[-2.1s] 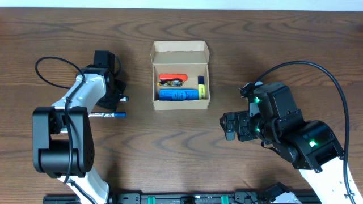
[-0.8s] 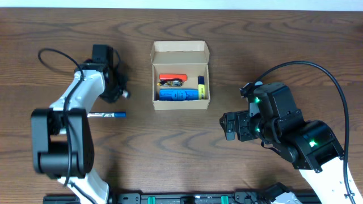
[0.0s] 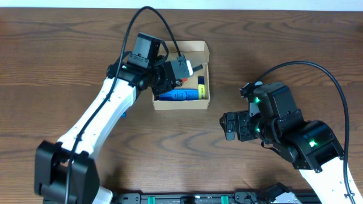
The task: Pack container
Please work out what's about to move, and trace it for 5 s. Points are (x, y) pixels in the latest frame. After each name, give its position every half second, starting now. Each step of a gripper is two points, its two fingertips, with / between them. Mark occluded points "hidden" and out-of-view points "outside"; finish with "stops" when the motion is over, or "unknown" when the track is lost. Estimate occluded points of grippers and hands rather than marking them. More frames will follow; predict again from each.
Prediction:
white marker with black cap: (183, 74) (181, 83) (179, 92) stops
white marker with blue cap: (106, 114) (106, 114) (106, 114) (106, 114) (106, 114) (106, 114) (106, 114) (106, 114) (107, 114) (114, 104) (157, 85)
robot's left gripper: (176, 76)/(176, 77) (170, 86)/(170, 88) (172, 72)/(178, 88) (117, 77)/(127, 77) (94, 106)/(105, 92) (92, 123)/(103, 97) (102, 123)/(110, 102) (107, 125)/(114, 105) (109, 118)/(112, 111) (118, 108)/(118, 107) (154, 61)/(155, 62)

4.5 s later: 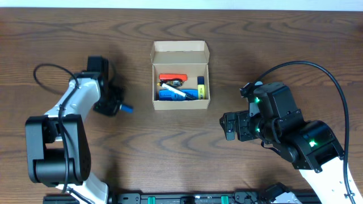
white marker with blue cap: (114, 104) (157, 85) (183, 79) (184, 84) stops
cardboard box with hinged lid: (180, 75) (180, 75) (180, 75) (180, 75) (180, 75) (180, 75) (180, 75) (180, 75) (181, 75) (181, 73) (179, 68)
robot's left gripper: (118, 108)/(118, 107) (154, 61)/(155, 62) (172, 77)/(172, 78) (171, 78)/(171, 86) (173, 71)/(178, 89) (160, 67)/(161, 67) (128, 59)/(129, 59) (138, 53)/(138, 53) (149, 54)/(149, 53) (155, 54)/(155, 54) (154, 49)/(154, 49)
robot's right gripper: (221, 121)/(251, 116) (221, 121)/(251, 116) (221, 121)/(251, 116) (221, 121)/(251, 116) (221, 121)/(251, 116) (221, 120)/(251, 115) (218, 110)/(249, 107) (223, 72)/(223, 72) (214, 62)/(214, 62) (204, 59)/(204, 59) (201, 48)/(201, 48)

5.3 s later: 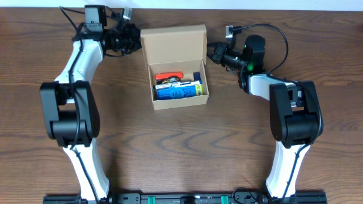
cardboard box with hinged lid: (176, 67) (178, 79) (179, 84) stops
robot's left gripper: (152, 38)/(152, 38) (149, 55)/(150, 55) (155, 76)/(155, 76) (157, 91)/(157, 91) (155, 93)/(155, 93) (143, 86)/(144, 86) (138, 91)/(139, 91) (131, 120)/(132, 120) (127, 149)/(141, 153) (121, 150)/(146, 156) (112, 138)/(140, 148)
robot's right gripper: (200, 46)/(200, 46) (198, 54)/(198, 54) (201, 78)/(201, 78) (203, 85)/(203, 85) (206, 89)/(206, 89) (218, 90)/(218, 90) (209, 99)/(209, 99) (222, 114)/(222, 114) (219, 152)/(232, 150) (213, 153)/(238, 148) (213, 153)/(238, 148)

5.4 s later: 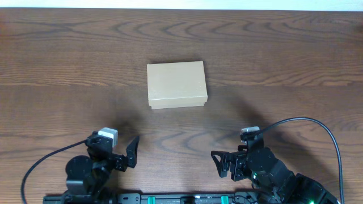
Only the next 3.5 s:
robot's right gripper: (213, 153)/(238, 148) (213, 153)/(238, 148) (213, 153)/(238, 148) (222, 147)/(249, 139) (221, 146)/(247, 135) stops

